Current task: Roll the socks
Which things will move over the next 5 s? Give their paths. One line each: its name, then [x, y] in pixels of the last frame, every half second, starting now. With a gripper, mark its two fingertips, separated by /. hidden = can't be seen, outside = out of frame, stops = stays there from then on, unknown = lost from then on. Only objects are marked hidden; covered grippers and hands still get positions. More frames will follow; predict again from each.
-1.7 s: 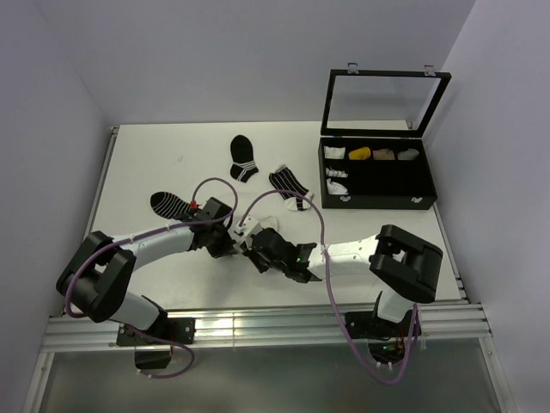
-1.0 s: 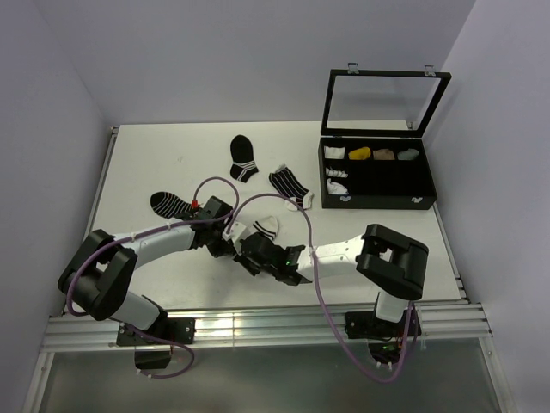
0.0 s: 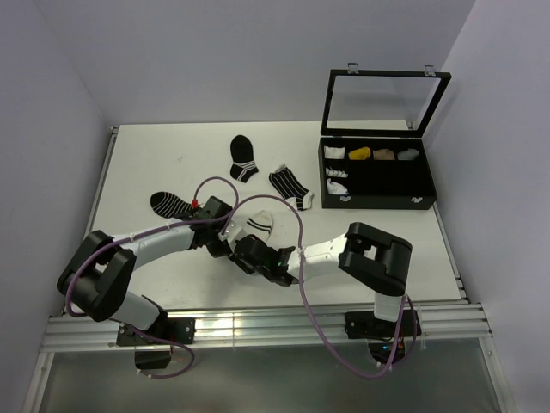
white sock with black stripes: [253, 231] [253, 232] [252, 234] [252, 239] [253, 239] [254, 240] [258, 241] stops
robot's left gripper: [234, 252]/[234, 252] [229, 247]/[229, 247] [214, 249]/[228, 237] [220, 254]/[231, 243] [229, 253]/[238, 245] [236, 247]/[241, 243] [241, 243]/[241, 243] [237, 246]/[237, 246] [236, 247]/[236, 247] [232, 251]/[234, 250] [222, 256]/[234, 245]
robot's right gripper: [239, 258]/[245, 251] [238, 251]/[238, 251] [244, 252]/[244, 252] [244, 251]/[244, 251] [245, 249]/[245, 249] [246, 249]/[246, 249] [250, 237]/[256, 236] [243, 249]/[250, 243] [241, 255]/[248, 249] [242, 254]/[242, 254] [256, 246]/[256, 246]

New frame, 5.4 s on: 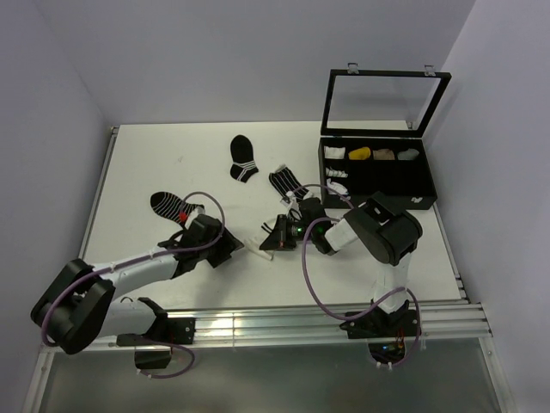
robot's left gripper: [230, 255]/[242, 244] [242, 248]/[250, 242] [252, 242]/[253, 241] [254, 242]/[254, 242] [252, 243]/[252, 243] [236, 254]/[250, 244] [234, 256]/[248, 246] [246, 246]/[255, 239] [252, 244]/[252, 244] stops
robot's right gripper: [261, 247]/[261, 247] [262, 247]/[262, 247] [262, 243]/[265, 244] [258, 246]/[267, 241] [260, 249]/[266, 245] [256, 251]/[256, 251] [256, 249]/[256, 249] [260, 249]/[260, 249] [262, 247]/[266, 247] [256, 258]/[265, 252] [258, 259]/[265, 253]

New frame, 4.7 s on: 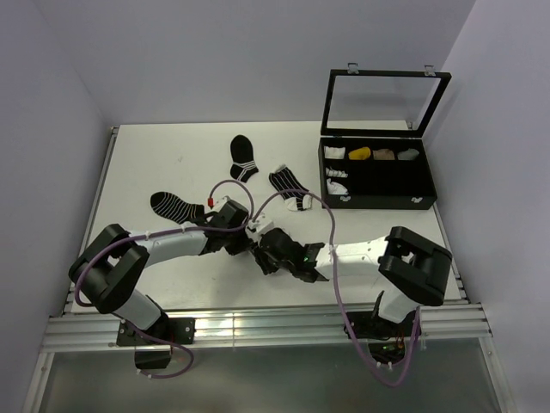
white sock with black stripes: [271, 243] [271, 244] [274, 244] [280, 244] [286, 245] [288, 245] [288, 243] [288, 242] [279, 241] [269, 240] [266, 239]
robot's left gripper: [251, 246]/[251, 246] [250, 247]/[250, 247] [240, 254]/[258, 240] [246, 252]/[262, 240] [261, 246]/[273, 238] [268, 246]/[278, 240] [269, 245]/[279, 239] [273, 243]/[275, 242] [254, 245]/[256, 244] [248, 245]/[250, 243] [247, 244]/[250, 243]
robot's right gripper: [257, 260]/[265, 253] [262, 256]/[263, 255] [271, 252]/[271, 252] [276, 250]/[276, 250] [278, 248]/[278, 248] [280, 249]/[280, 249] [279, 248]/[279, 248] [275, 246]/[280, 247] [266, 246]/[276, 241] [255, 253]/[264, 246] [259, 253]/[269, 246]

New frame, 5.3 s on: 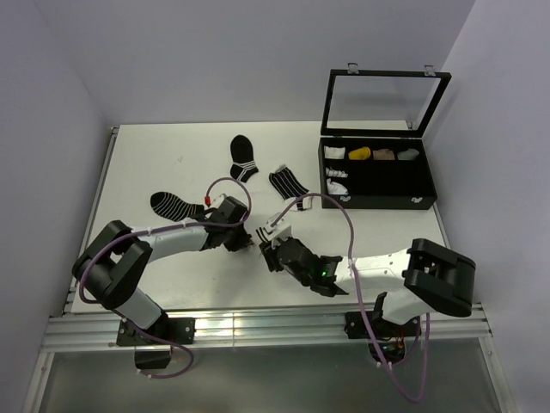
robot's left gripper: [248, 244]/[250, 242] [248, 244]/[250, 243] [248, 244]/[250, 243] [245, 245]/[248, 243] [226, 253]/[240, 238] [229, 251]/[242, 238] [238, 244]/[251, 232] [246, 239]/[254, 231] [250, 238]/[253, 235] [246, 241]/[249, 239] [245, 242]/[248, 240]
robot's right gripper: [262, 251]/[274, 243] [248, 256]/[259, 245] [251, 259]/[259, 250] [255, 251]/[255, 251] [259, 245]/[259, 245] [263, 246]/[263, 246] [266, 245]/[266, 245] [265, 245]/[265, 245] [268, 243]/[270, 243] [261, 244]/[271, 236] [253, 257]/[261, 247]

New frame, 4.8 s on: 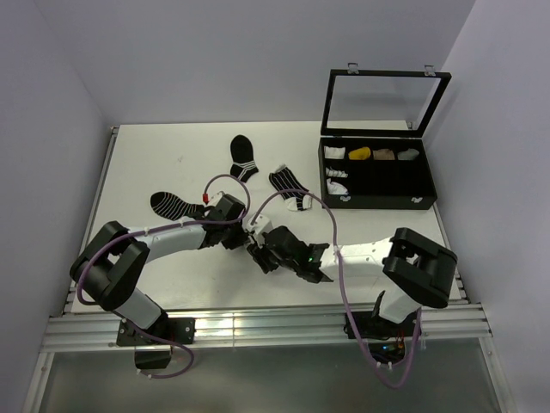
robot's left gripper: [245, 242]/[248, 240] [245, 242]/[248, 240] [237, 247]/[249, 238] [229, 250]/[243, 237] [238, 245]/[250, 235] [247, 242]/[253, 236] [252, 239]/[252, 239] [252, 239]/[252, 239] [252, 240]/[252, 240] [250, 241]/[252, 239] [237, 249]/[254, 238]
robot's right gripper: [254, 257]/[263, 247] [252, 256]/[259, 248] [254, 251]/[254, 251] [259, 246]/[259, 246] [262, 250]/[262, 250] [261, 250]/[261, 250] [265, 242]/[273, 242] [257, 249]/[267, 241] [255, 251]/[265, 243] [258, 251]/[258, 251] [266, 245]/[266, 245]

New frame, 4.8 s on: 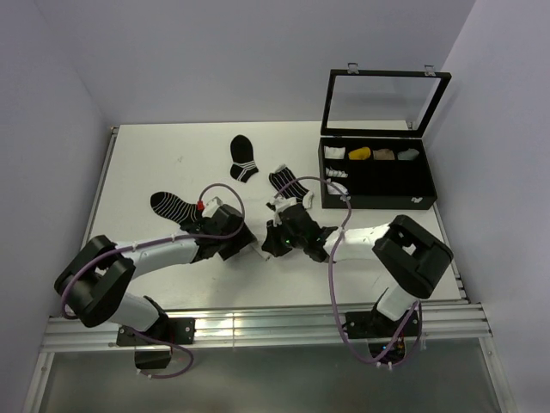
robot's left gripper: [238, 249]/[255, 238] [242, 245]/[256, 234] [249, 240]/[261, 231] [258, 235]/[259, 235] [257, 237]/[258, 236] [257, 237]/[258, 236] [257, 237]/[258, 237] [255, 236]/[256, 236] [236, 243]/[253, 233] [193, 216]/[214, 200] [145, 194]/[169, 174]
robot's right gripper: [264, 247]/[264, 247] [267, 244]/[267, 244] [270, 244]/[270, 244] [272, 243]/[277, 243] [264, 248]/[277, 238] [261, 251]/[274, 239] [258, 249]/[270, 239] [262, 246]/[265, 245] [268, 254]/[271, 252] [295, 227]/[298, 225] [350, 167]/[353, 167]

